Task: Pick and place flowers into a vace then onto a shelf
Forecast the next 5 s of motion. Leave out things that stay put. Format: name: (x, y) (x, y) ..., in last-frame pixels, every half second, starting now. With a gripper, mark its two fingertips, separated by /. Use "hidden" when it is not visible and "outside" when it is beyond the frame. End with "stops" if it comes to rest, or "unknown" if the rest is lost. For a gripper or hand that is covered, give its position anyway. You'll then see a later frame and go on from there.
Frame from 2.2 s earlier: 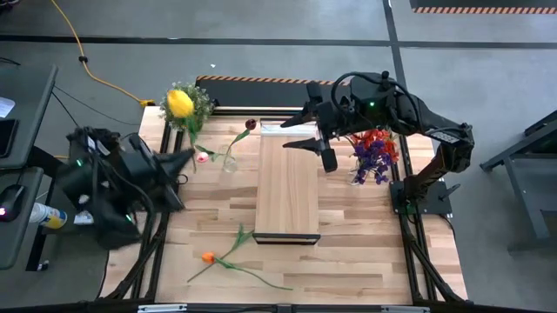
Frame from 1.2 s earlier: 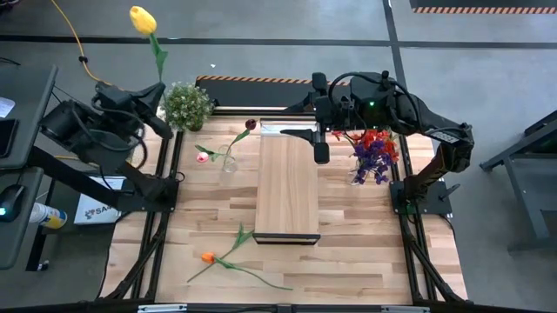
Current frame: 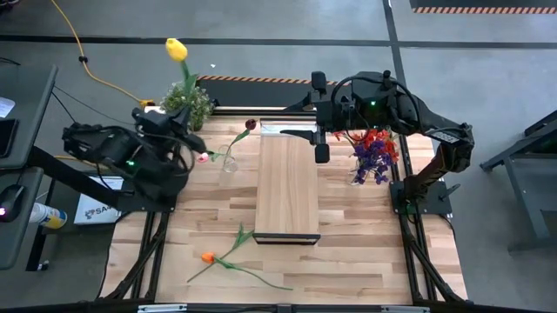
yellow tulip: (184, 74) (177, 58) (186, 47) (206, 22) (211, 42) (213, 61) (214, 79) (215, 95) (212, 97) (210, 98) (205, 93)
robot's left gripper: (190, 104)/(190, 104) (179, 90)/(179, 90) (194, 86)/(195, 86) (213, 54)/(214, 54) (222, 73)/(222, 73) (219, 94)/(219, 94) (222, 111)/(222, 111) (223, 122)/(223, 122) (224, 126)/(224, 126) (219, 118)/(219, 118) (200, 118)/(200, 118)

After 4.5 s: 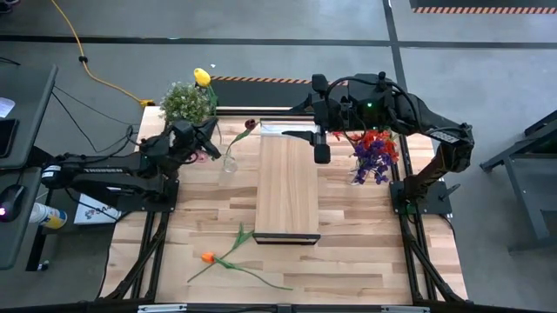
yellow tulip: (210, 98) (205, 93) (199, 87) (205, 91) (211, 94) (212, 94) (209, 91) (212, 93) (214, 97) (215, 102) (216, 107)
robot's left gripper: (217, 118)/(217, 118) (200, 118)/(200, 118) (210, 111)/(210, 111) (221, 113)/(221, 113) (222, 119)/(222, 119) (219, 114)/(219, 114) (218, 117)/(218, 117) (219, 121)/(219, 121) (220, 123)/(220, 124) (220, 124)/(220, 124) (222, 129)/(222, 129)

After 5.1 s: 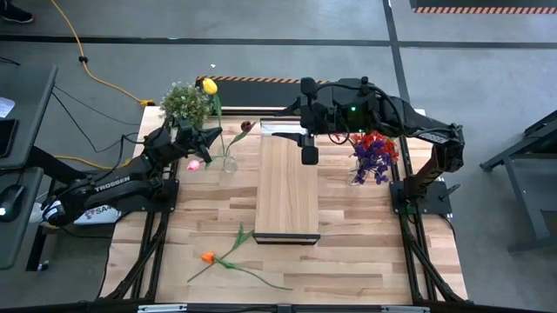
yellow tulip: (216, 108) (214, 107) (219, 111) (228, 124) (231, 130) stops
pink tulip: (206, 160) (206, 159) (205, 159) (205, 156) (204, 152) stops
robot's left gripper: (222, 130)/(222, 130) (221, 128)/(221, 129) (219, 125)/(220, 127) (218, 123)/(221, 127) (209, 111)/(214, 115) (209, 109)/(214, 113) (203, 101)/(209, 104) (187, 86)/(195, 89) (185, 67)/(193, 72) (181, 97)/(183, 105) (195, 142)/(192, 149)

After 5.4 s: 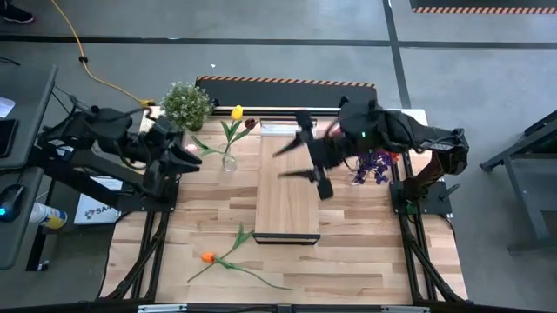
robot's left gripper: (203, 163)/(201, 169) (209, 173)/(208, 180) (211, 166)/(212, 172) (209, 179)/(208, 185) (201, 182)/(199, 189) (193, 180)/(192, 186) stops
robot's right gripper: (277, 177)/(272, 159) (306, 237)/(297, 220) (328, 273)/(316, 256) (302, 303)/(295, 283) outside/(275, 304) (263, 310)/(265, 296) outside/(268, 302) outside/(268, 302) (267, 307)/(271, 294) (269, 302)/(273, 289) (270, 298)/(274, 286)

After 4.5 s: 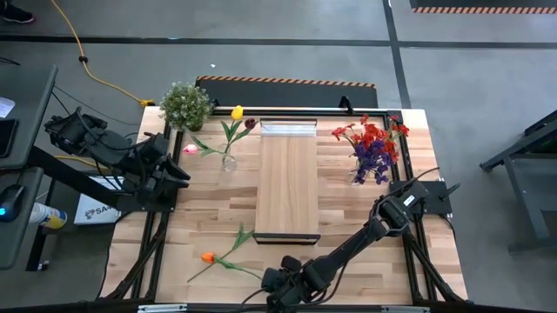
orange tulip: (235, 268) (235, 268) (235, 268) (235, 268) (235, 268) (235, 268) (235, 268) (235, 268) (234, 267) (227, 263) (221, 260)
robot's right gripper: (269, 302)/(273, 289) (270, 298)/(274, 286) (278, 299)/(282, 287) (276, 294)/(280, 282) (274, 294)/(278, 282) (273, 293)/(276, 286) (273, 293)/(274, 289) (274, 292)/(274, 292) (274, 292)/(274, 292) (272, 289)/(272, 289) (264, 284)/(264, 284)

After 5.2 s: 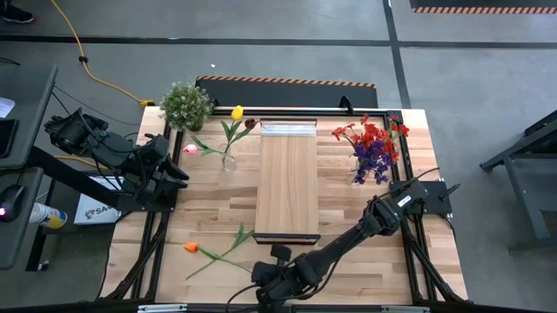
orange tulip: (218, 258) (207, 236) (195, 213) (179, 175) (167, 131) (164, 118) (166, 118) (165, 119) (159, 118) stops
robot's left gripper: (189, 179)/(187, 186) (187, 178)/(185, 186) (183, 174)/(181, 181) (184, 170)/(179, 177) (180, 167)/(172, 176) (194, 161)/(188, 171) (210, 154)/(208, 165) (201, 149)/(199, 159) (203, 155)/(200, 165) (205, 157)/(203, 167) (208, 163)/(205, 173)
robot's right gripper: (261, 280)/(261, 280) (255, 267)/(255, 267) (249, 249)/(249, 249) (231, 212)/(231, 212) (213, 178)/(213, 178) (206, 174)/(206, 174) (206, 176)/(206, 176) (206, 176)/(206, 176) (205, 171)/(205, 171) stops

